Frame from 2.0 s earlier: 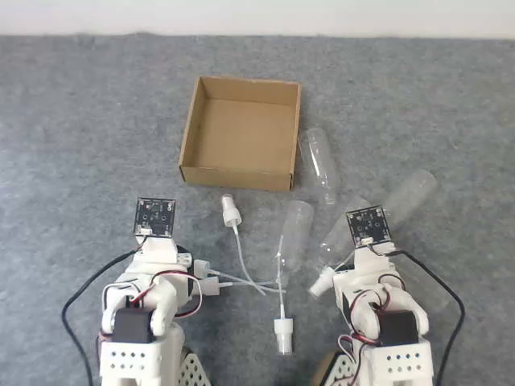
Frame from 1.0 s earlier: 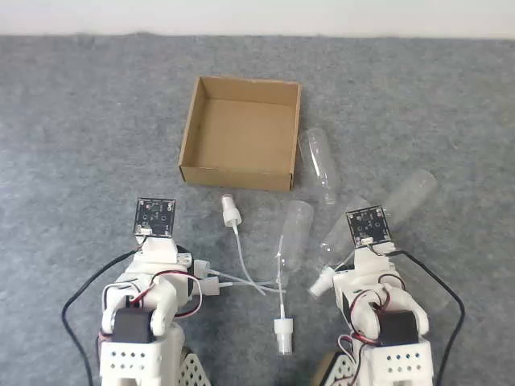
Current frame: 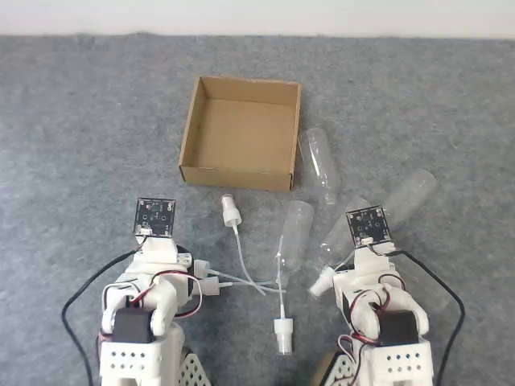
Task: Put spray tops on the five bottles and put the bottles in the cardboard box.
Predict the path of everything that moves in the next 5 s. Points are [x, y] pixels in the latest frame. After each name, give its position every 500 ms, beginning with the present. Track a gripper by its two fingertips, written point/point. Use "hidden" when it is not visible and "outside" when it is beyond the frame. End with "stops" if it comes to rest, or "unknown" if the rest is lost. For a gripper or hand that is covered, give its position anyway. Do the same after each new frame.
right gripper: [351, 264]/[358, 262] [351, 264]/[358, 262] [351, 264]/[358, 262] [351, 264]/[358, 262] [348, 260]/[356, 258] [351, 236]/[357, 235] [366, 215]/[374, 212] [356, 213]/[370, 208] [338, 213]/[359, 208] [311, 218]/[338, 214] [283, 223]/[317, 220]

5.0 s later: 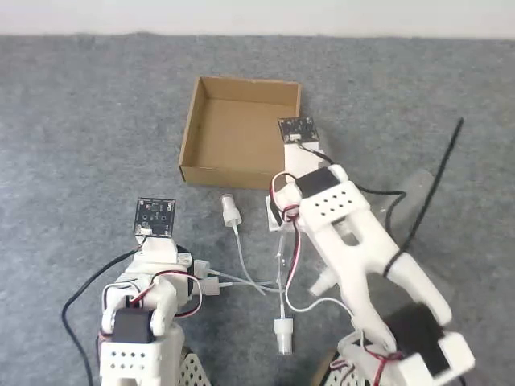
clear plastic bottle: [293, 240] [293, 240] [293, 240] [293, 213] [319, 199] [321, 203] [312, 217] [312, 219] [311, 221] stops
right gripper: [283, 223]/[317, 220] [279, 225]/[315, 224] [281, 226]/[309, 225] [286, 200]/[311, 212] [320, 184]/[334, 207] [323, 186]/[338, 209] [314, 198]/[336, 216] [318, 199]/[348, 208] [318, 206]/[352, 203] [311, 221]/[341, 203] [311, 235]/[329, 205]

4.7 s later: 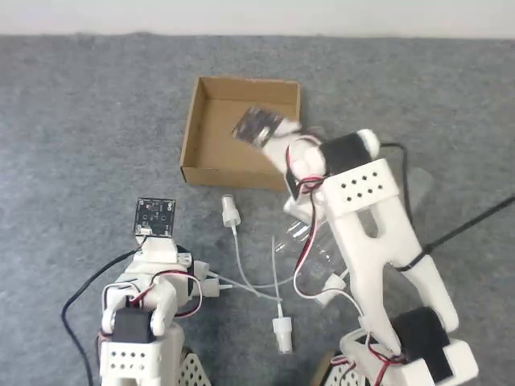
clear plastic bottle: [336, 232] [337, 233] [340, 237] [343, 243] [346, 246] [349, 248] [351, 251] [351, 253] stops
clear plastic bottle: [404, 201] [404, 201] [404, 202] [405, 203] [406, 204] [404, 206] [399, 206] [393, 207] stops
clear plastic bottle: [415, 281] [415, 281] [415, 281] [415, 281] [417, 281] [425, 284] [432, 285] stops
white spray top with tube: [344, 274] [344, 274] [344, 274] [344, 275] [347, 279] [351, 286] [353, 291] stops
right gripper: [308, 228]/[337, 203] [312, 241]/[323, 206] [313, 248]/[313, 208] [311, 247]/[309, 208] [305, 246]/[313, 208] [296, 241]/[321, 210] [288, 238]/[319, 210] [289, 240]/[312, 207] [295, 242]/[307, 205] [303, 240]/[307, 206] [301, 235]/[307, 206]

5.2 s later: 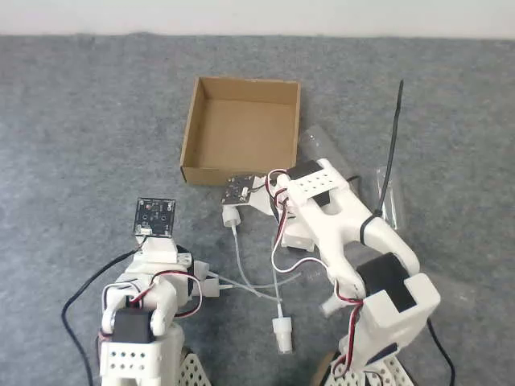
clear plastic bottle: [313, 221] [307, 214] [303, 213] [300, 212] [296, 211] [298, 215] stops
left gripper: [164, 256]/[171, 256] [164, 256]/[171, 256] [164, 256]/[171, 256] [164, 256]/[171, 256] [164, 256]/[171, 256] [164, 256]/[171, 256] [164, 252]/[171, 252] [163, 236]/[169, 236] [161, 218]/[166, 218] [153, 199]/[158, 200] [147, 197]/[155, 198]
right gripper: [301, 234]/[307, 207] [288, 224]/[303, 198] [280, 218]/[301, 194] [271, 212]/[300, 189] [263, 207]/[299, 185] stops

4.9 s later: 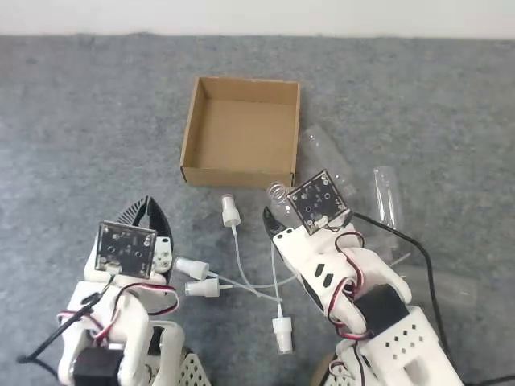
white spray top with tube: [235, 234] [235, 234] [235, 234] [235, 234] [235, 234] [234, 234] [230, 235] [225, 234] [221, 220] [219, 194] [218, 161]
left gripper: [146, 196]/[151, 197] [151, 201]/[170, 203] [157, 208]/[185, 210] [171, 215]/[201, 216] [194, 217]/[224, 215] [207, 215]/[234, 212] [212, 211]/[234, 209] [216, 207]/[230, 206] [211, 190]/[227, 188] [206, 156]/[223, 154] [200, 121]/[220, 117]

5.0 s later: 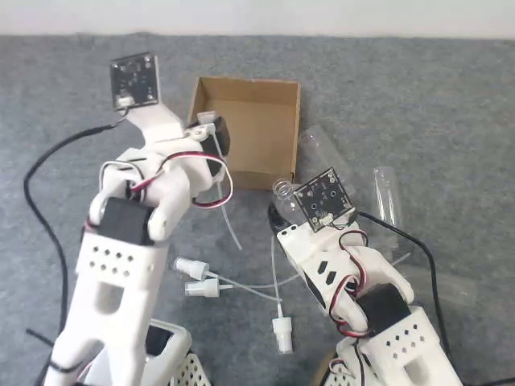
clear plastic bottle: [302, 216] [302, 216] [286, 223] [275, 232] [264, 242] [259, 246] [259, 246] [260, 245] [261, 242] [262, 236] [269, 222]
white spray top with tube: [218, 161] [200, 149] [189, 151] [178, 157] [168, 163] [175, 172] [194, 182] [212, 190] [226, 195] [226, 194] [230, 191]
left gripper: [200, 121]/[220, 117] [176, 103]/[200, 97] [157, 109]/[184, 102] [142, 121]/[170, 112] [127, 133]/[155, 121] [136, 141]/[165, 130] [161, 147]/[190, 139] [185, 153]/[212, 149] [202, 158]/[229, 158] stops
right gripper: [270, 203]/[305, 185] [270, 204]/[305, 186] [254, 215]/[286, 194] [242, 227]/[273, 204] [230, 240]/[261, 213] [225, 245]/[256, 217] [225, 245]/[256, 217] [227, 244]/[257, 216] [228, 241]/[259, 214] [228, 235]/[259, 208] [237, 217]/[268, 193]

